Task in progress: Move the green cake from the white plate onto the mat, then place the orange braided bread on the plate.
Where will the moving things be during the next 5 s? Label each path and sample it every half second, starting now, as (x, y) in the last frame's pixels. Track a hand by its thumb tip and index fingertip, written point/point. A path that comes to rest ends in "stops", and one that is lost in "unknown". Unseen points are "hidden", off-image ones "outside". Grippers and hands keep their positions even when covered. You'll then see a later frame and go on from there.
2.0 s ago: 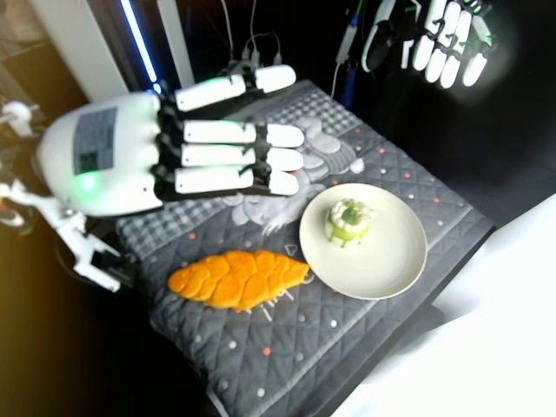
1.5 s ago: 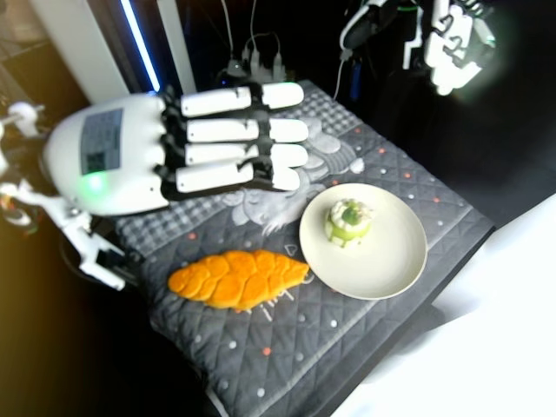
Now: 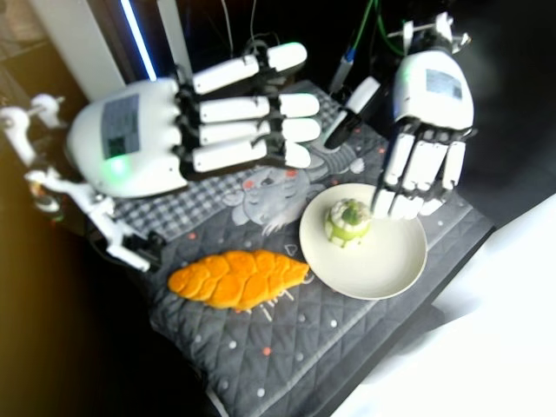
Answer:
green cake: (348, 222) (348, 222) (348, 222) (348, 221) (347, 220) (357, 204) (350, 170) (331, 142) (320, 140) (318, 148) (315, 155)
right robot hand: (328, 146)/(379, 216) (322, 160)/(367, 231) (317, 174)/(356, 245) (324, 184)/(354, 245) (335, 194)/(355, 241) (343, 183)/(366, 224) (336, 150)/(356, 190) (319, 120)/(332, 159) (312, 117)/(322, 155) (312, 123)/(323, 159) (310, 123)/(320, 172)

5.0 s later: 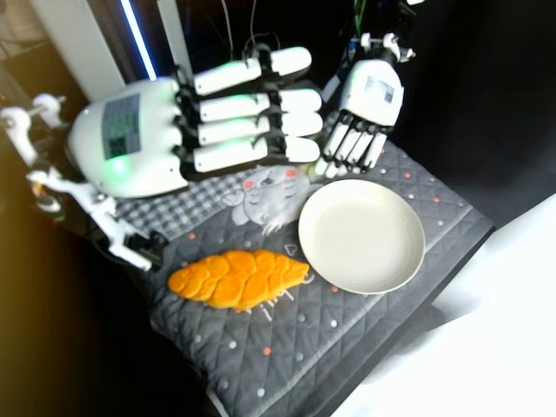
orange braided bread: (238, 280) (238, 280) (238, 280) (238, 280) (238, 280) (240, 280) (245, 280) (237, 277) (218, 266) (219, 246) (259, 218)
left robot hand: (279, 88)/(310, 57) (268, 99)/(311, 76) (212, 154)/(314, 171) (214, 182)/(302, 212) (210, 205)/(289, 246) (215, 207)/(290, 255) (222, 235)/(292, 280) (222, 257)/(285, 286) (209, 252)/(262, 274) (206, 232)/(263, 249) (246, 199)/(310, 213)
right robot hand: (310, 123)/(320, 172) (304, 102)/(323, 155) (311, 74)/(352, 105) (324, 48)/(395, 48) (333, 43)/(407, 25) (334, 50)/(399, 30) (332, 55)/(392, 35) (330, 58)/(387, 39) (329, 59)/(387, 43) (326, 68)/(379, 60) (324, 73)/(373, 69)

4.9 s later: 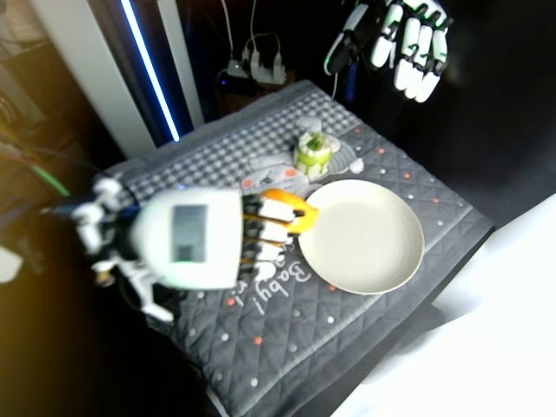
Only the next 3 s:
orange braided bread: (252, 218) (285, 217) (324, 208) (355, 204) (374, 234) (385, 243) (391, 248)
left robot hand: (238, 200)/(301, 214) (276, 198)/(342, 211) (321, 185)/(382, 201) (358, 170)/(417, 180) (370, 161)/(447, 163) (365, 151)/(434, 150) (361, 145)/(426, 142)
right robot hand: (328, 72)/(376, 66) (309, 75)/(362, 83) (295, 75)/(344, 94) (291, 72)/(333, 95) (288, 70)/(325, 91) (298, 68)/(336, 84) (304, 67)/(343, 79)

